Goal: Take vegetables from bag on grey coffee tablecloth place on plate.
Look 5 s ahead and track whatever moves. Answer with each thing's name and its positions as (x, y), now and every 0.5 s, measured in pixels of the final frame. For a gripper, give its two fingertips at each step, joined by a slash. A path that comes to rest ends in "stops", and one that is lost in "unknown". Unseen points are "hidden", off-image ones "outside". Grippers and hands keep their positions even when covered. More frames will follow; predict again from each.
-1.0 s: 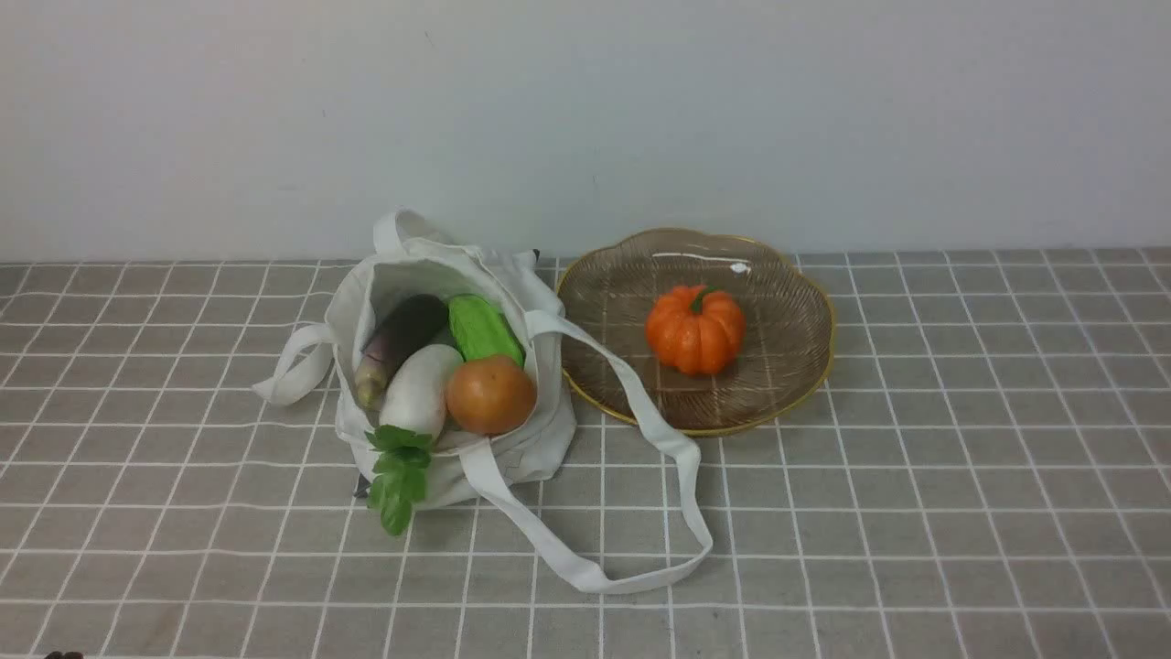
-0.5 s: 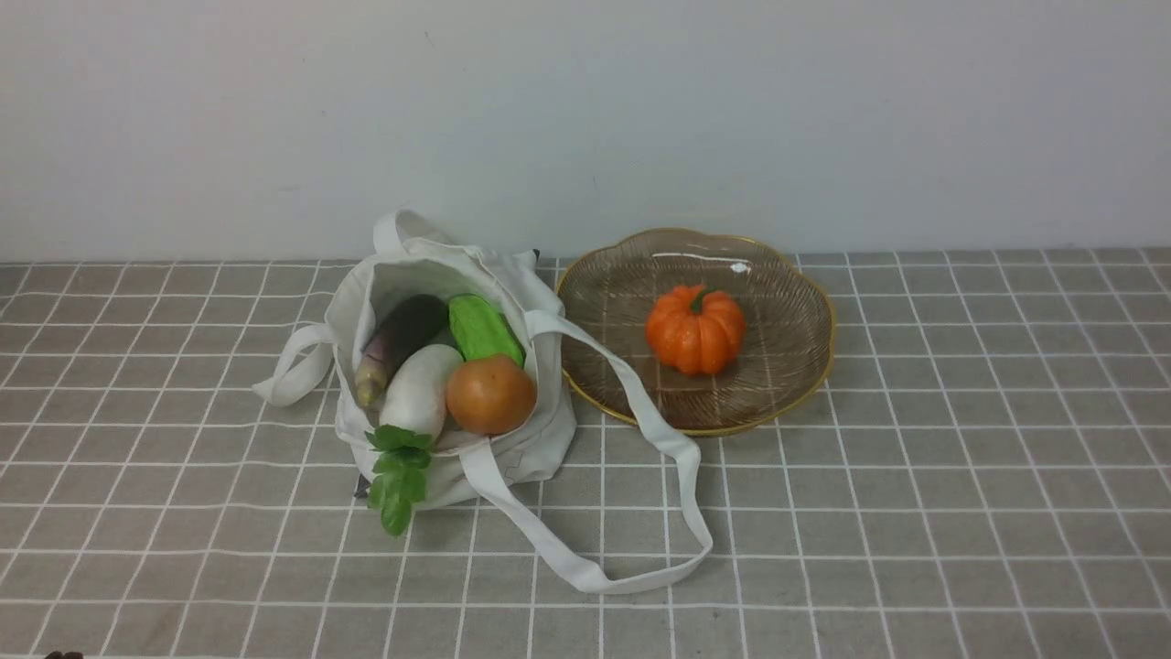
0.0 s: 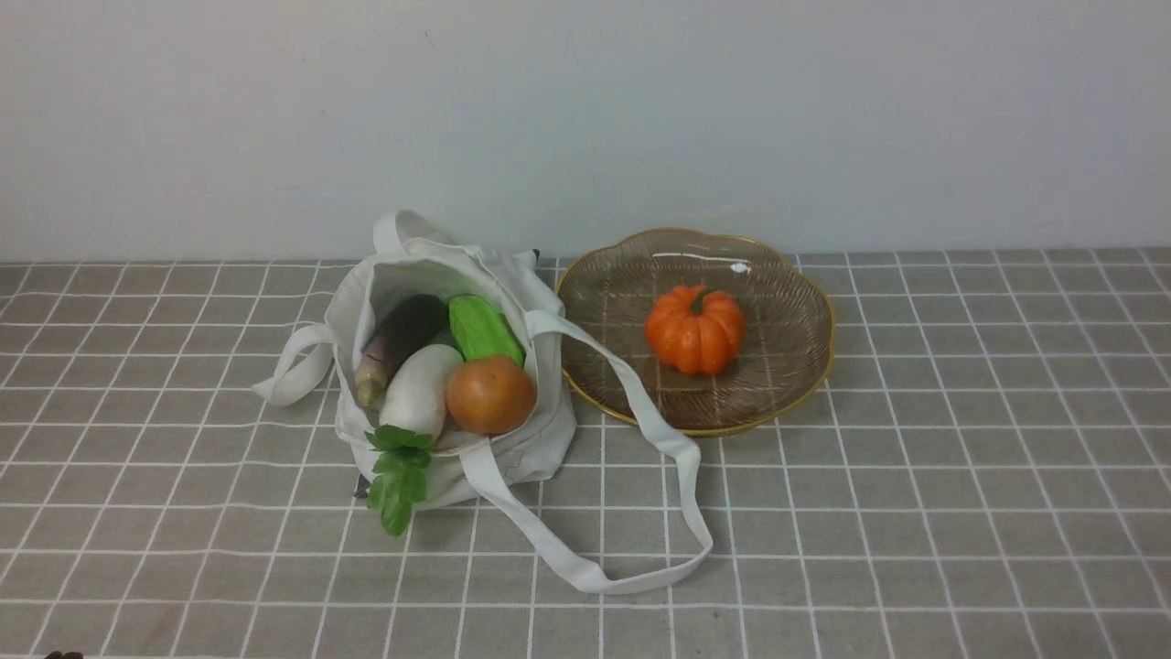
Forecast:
brown potato: (490, 395) (490, 395) (490, 395) (490, 395) (490, 395) (490, 395) (489, 397) (477, 383) (477, 295) (526, 225) (602, 321)
robot's left gripper: outside outside outside (175, 615)/(175, 615) (344, 511)/(344, 511) (435, 412)/(436, 412) (438, 358)/(499, 388) (455, 374)/(523, 416) (394, 226)/(460, 275) (555, 223)/(628, 226) (579, 302)/(652, 296)

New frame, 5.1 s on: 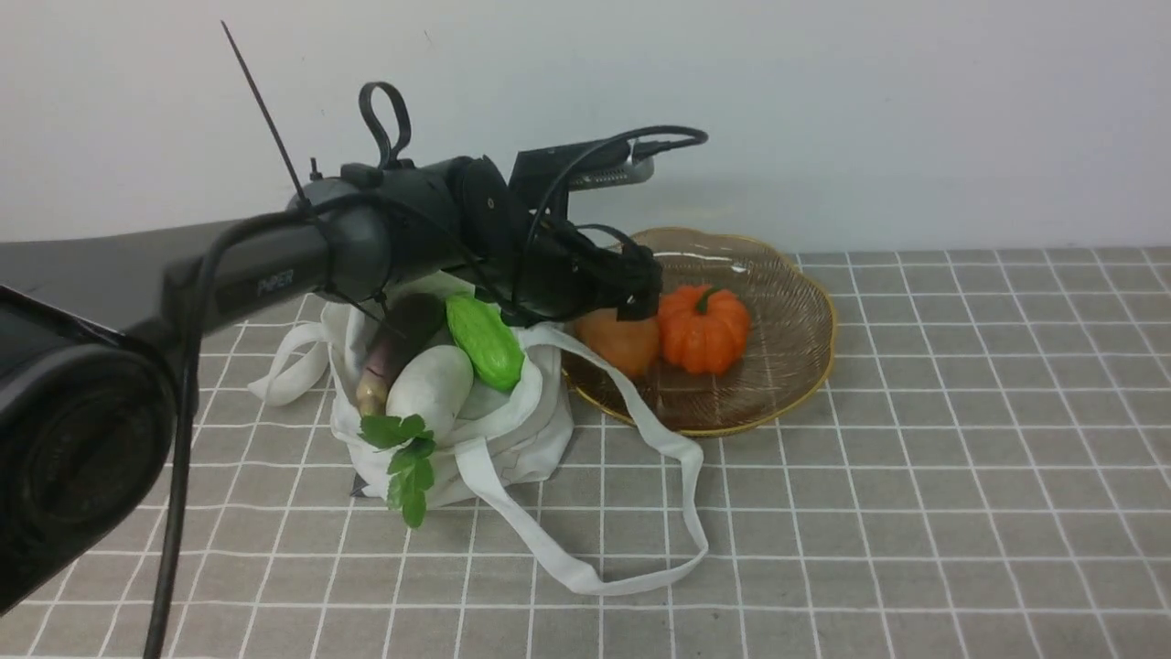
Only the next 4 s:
brown potato: (617, 341) (635, 365) stops
robot's left gripper: (577, 308)/(654, 304) (588, 179)/(659, 186) (339, 183)/(339, 183) (178, 602)/(178, 602) (59, 621)/(59, 621) (108, 641)/(108, 641) outside outside outside

